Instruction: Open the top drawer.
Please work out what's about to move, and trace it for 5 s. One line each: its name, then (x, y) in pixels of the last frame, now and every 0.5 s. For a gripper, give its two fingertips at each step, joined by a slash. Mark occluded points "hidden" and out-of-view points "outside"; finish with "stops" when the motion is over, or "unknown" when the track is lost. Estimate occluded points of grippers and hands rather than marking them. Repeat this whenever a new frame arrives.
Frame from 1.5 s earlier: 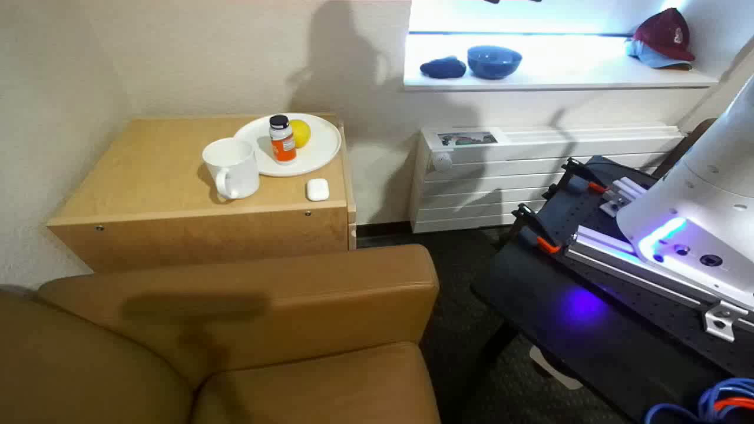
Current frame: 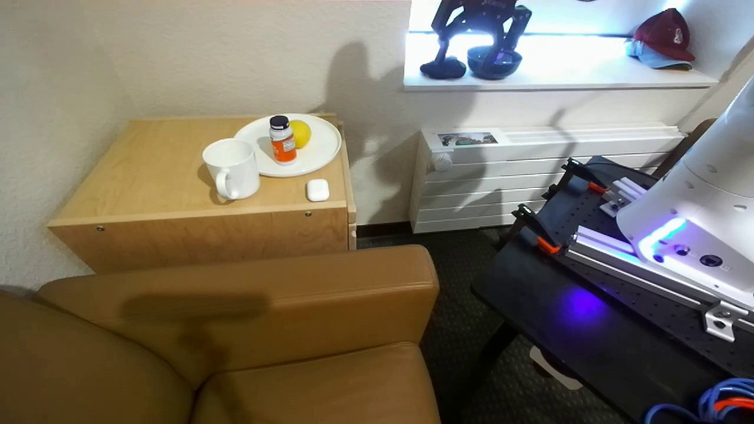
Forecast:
gripper: (481, 67)/(439, 61) (459, 106)/(421, 107) (433, 145)/(396, 145) (423, 153)/(386, 152) (404, 171)/(369, 170) (400, 175)/(365, 174) (390, 185)/(356, 183) (386, 188)/(352, 185) (382, 195)/(348, 191) stops

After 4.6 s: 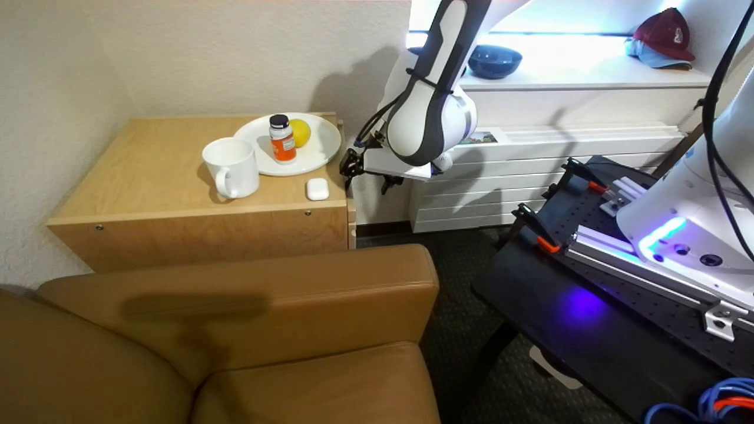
light wooden drawer: (282, 167) (282, 167) (282, 167) (282, 167) (291, 167) (317, 167) (328, 167) (326, 167) (326, 167) (328, 167) (355, 167)
gripper: (381, 192)/(348, 187) (379, 192)/(346, 187) (379, 194)/(346, 188) (381, 192)/(349, 187) (389, 192)/(355, 186) (420, 188)/(387, 183) (434, 187)/(400, 182) (422, 181)/(389, 174) (420, 182)/(387, 175) (424, 189)/(391, 182) (455, 182)/(422, 178)

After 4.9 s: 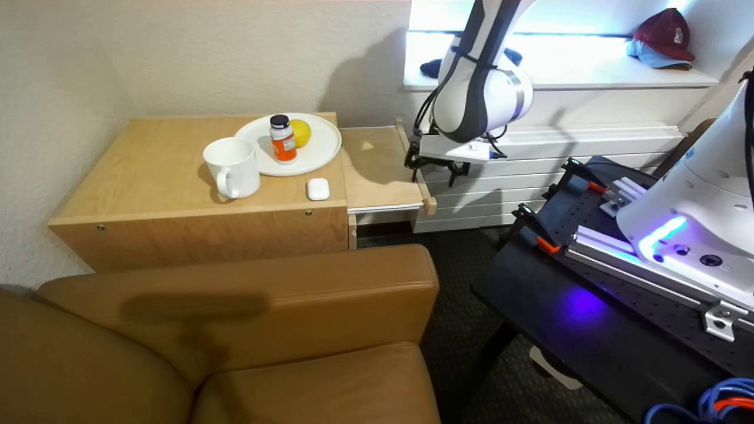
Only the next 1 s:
light wooden drawer: (349, 167) (394, 166) (399, 166)
gripper: (448, 184)/(415, 179) (496, 173)/(462, 170) (489, 146)/(455, 136)

